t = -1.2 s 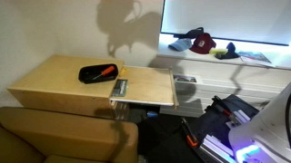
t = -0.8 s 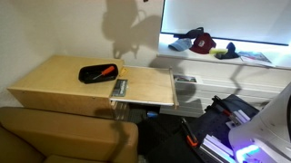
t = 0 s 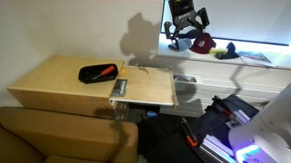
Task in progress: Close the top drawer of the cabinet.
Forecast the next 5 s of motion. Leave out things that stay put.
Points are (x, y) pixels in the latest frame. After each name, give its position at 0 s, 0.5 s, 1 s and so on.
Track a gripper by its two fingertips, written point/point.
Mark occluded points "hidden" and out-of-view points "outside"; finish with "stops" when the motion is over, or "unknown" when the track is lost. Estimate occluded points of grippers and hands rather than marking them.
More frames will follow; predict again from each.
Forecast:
light wooden drawer: (142, 86) (142, 86) (142, 86) (142, 86) (142, 86) (142, 86) (142, 86) (142, 86) (134, 86) (125, 85) (116, 84)
black robot gripper: (177, 49)/(200, 43) (169, 65)/(189, 60) (162, 76)/(174, 77) (167, 77)/(177, 79) (192, 77)/(202, 79) (214, 80)/(225, 82) (211, 81)/(221, 85) (208, 82)/(217, 87) (191, 86)/(199, 92) (172, 91)/(179, 97) (154, 96)/(159, 101)

